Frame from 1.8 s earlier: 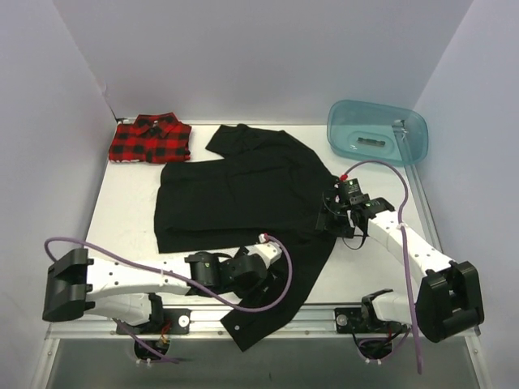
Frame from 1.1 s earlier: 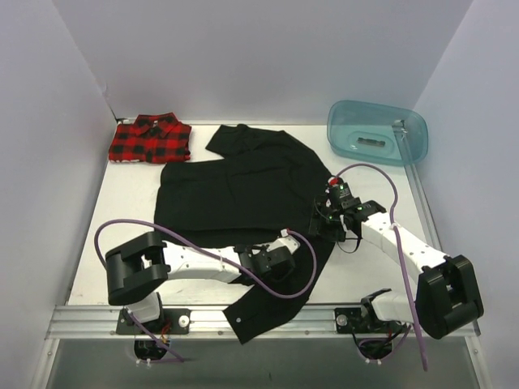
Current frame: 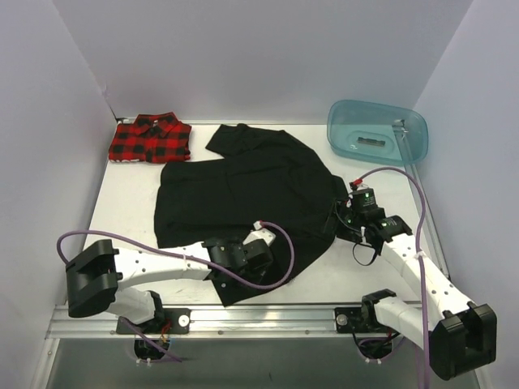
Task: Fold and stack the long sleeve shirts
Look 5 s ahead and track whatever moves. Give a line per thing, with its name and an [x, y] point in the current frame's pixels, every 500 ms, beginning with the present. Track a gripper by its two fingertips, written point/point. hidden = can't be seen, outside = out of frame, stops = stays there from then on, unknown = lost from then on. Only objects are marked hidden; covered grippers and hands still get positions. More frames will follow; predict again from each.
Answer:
black long sleeve shirt: [250, 207] [250, 207] [250, 207] [250, 205] [247, 197] stops
robot's left gripper: [233, 268]/[252, 281] [199, 278]/[220, 278] [207, 276]/[222, 277] [222, 275]/[222, 275] [240, 199]/[240, 199] [241, 155]/[241, 155] [253, 124]/[253, 124] [255, 124]/[255, 124] [244, 147]/[244, 147] [220, 175]/[220, 175] [198, 202]/[198, 202]
robot's right gripper: [322, 229]/[338, 234] [322, 233]/[338, 238] [322, 234]/[338, 239] [322, 234]/[338, 239] [328, 225]/[344, 230] [316, 223]/[331, 226] [300, 216]/[310, 216] [291, 210]/[301, 211] [306, 192]/[316, 197] [300, 199]/[311, 203] [300, 207]/[312, 210]

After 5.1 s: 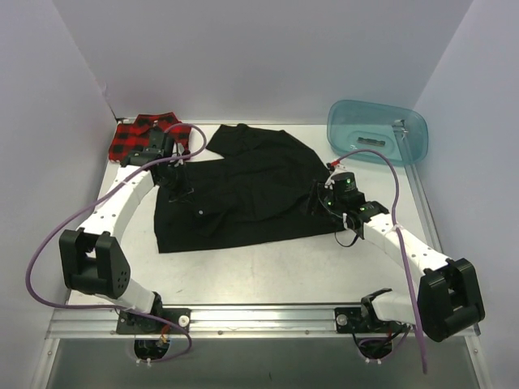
robot's left gripper: [194, 202]/[194, 202] [190, 201]/[193, 198] [171, 221]/[191, 209] [181, 218]/[196, 209] [183, 220]/[197, 211] [189, 216]/[197, 211] [195, 209]/[195, 209] [195, 204]/[196, 203] [195, 202]/[196, 201] [176, 231]/[193, 220] [182, 214]/[201, 203]
robot's right gripper: [300, 207]/[312, 210] [301, 208]/[313, 210] [295, 213]/[307, 215] [292, 213]/[304, 215] [291, 214]/[303, 216] [291, 216]/[303, 218] [285, 216]/[296, 219] [286, 216]/[297, 219] [289, 216]/[300, 219] [290, 211]/[302, 214] [276, 184]/[287, 187]

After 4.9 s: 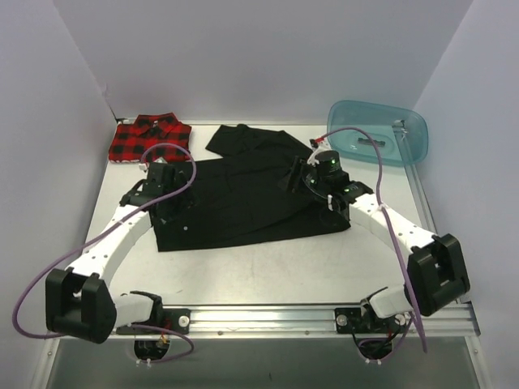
black long sleeve shirt: [245, 193] [245, 194] [245, 197] [247, 199] [256, 212] [257, 216] [258, 221] [264, 228] stops
robot's left gripper: [178, 213]/[198, 201] [183, 233]/[196, 220] [176, 239]/[193, 224] [176, 246]/[194, 235] [181, 264]/[199, 252] [190, 227]/[207, 218] [188, 250]/[202, 240] [170, 254]/[189, 239] [168, 200]/[187, 190] [172, 199]/[190, 192] [174, 196]/[187, 192]
robot's right gripper: [278, 183]/[289, 186] [299, 198]/[306, 203] [310, 203]/[321, 207] [312, 228]/[323, 229] [327, 255]/[340, 257] [302, 212]/[312, 213] [304, 233]/[312, 233] [308, 246]/[326, 246] [335, 182]/[348, 185] [325, 178]/[339, 180] [323, 180]/[336, 182]

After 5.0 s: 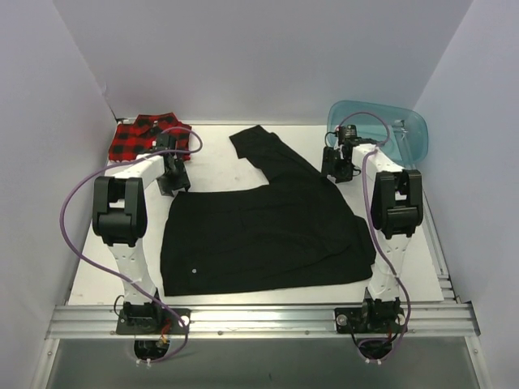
robot's left gripper: [174, 196]/[186, 192] [178, 193]/[178, 193] [177, 194]/[177, 194] [173, 188]/[173, 188] [170, 198]/[183, 193] [180, 195]/[181, 195] [177, 192]/[177, 192] [170, 199]/[170, 199] [169, 221]/[169, 221] [153, 226]/[171, 213] [163, 210]/[185, 202]
robot's right gripper: [323, 180]/[336, 182] [325, 186]/[329, 187] [330, 180]/[332, 180] [334, 179]/[337, 179] [328, 181]/[331, 181] [327, 182]/[329, 182] [328, 182]/[330, 182] [332, 187]/[335, 187] [336, 203]/[338, 203] [331, 203]/[343, 205] [315, 179]/[326, 180]

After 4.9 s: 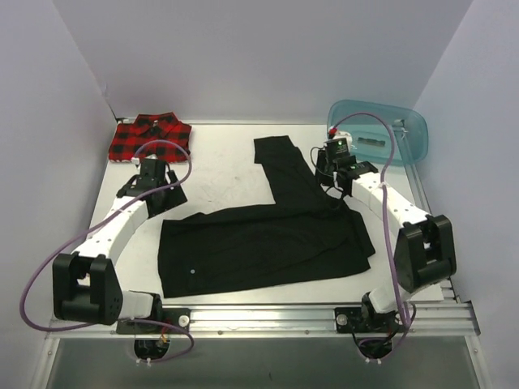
robot's left gripper: [160, 211]/[182, 201] [169, 212]/[193, 206] [167, 209]/[191, 203] [167, 210]/[192, 204] [167, 210]/[192, 204] [165, 209]/[190, 204] [166, 211]/[191, 205] [167, 212]/[191, 207] [168, 213]/[192, 208] [167, 213]/[191, 208] [163, 216]/[185, 209]
robot's right gripper: [318, 179]/[329, 180] [301, 187]/[317, 186] [293, 179]/[306, 178] [299, 179]/[301, 179] [297, 180]/[299, 180] [303, 232]/[305, 231] [303, 236]/[319, 232] [306, 184]/[321, 187] [296, 190]/[305, 191] [292, 185]/[294, 185] [292, 238]/[294, 237]

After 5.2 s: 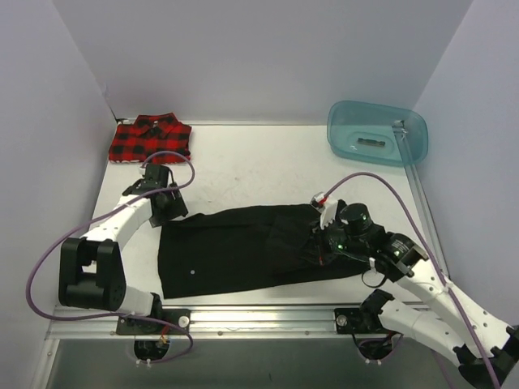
robot's left gripper: [166, 222]/[183, 214] [170, 224]/[180, 219] [164, 218]/[178, 211] [161, 227]/[175, 217] [166, 241]/[174, 231] [166, 232]/[174, 221] [166, 210]/[179, 200] [189, 208]/[206, 206] [188, 209]/[202, 210] [189, 208]/[190, 208] [188, 203]/[201, 206]
robot's right gripper: [297, 252]/[299, 251] [316, 264]/[318, 263] [336, 273]/[338, 271] [345, 275]/[347, 273] [353, 274]/[355, 273] [366, 278]/[368, 276] [359, 277]/[361, 275] [355, 275]/[357, 273] stops

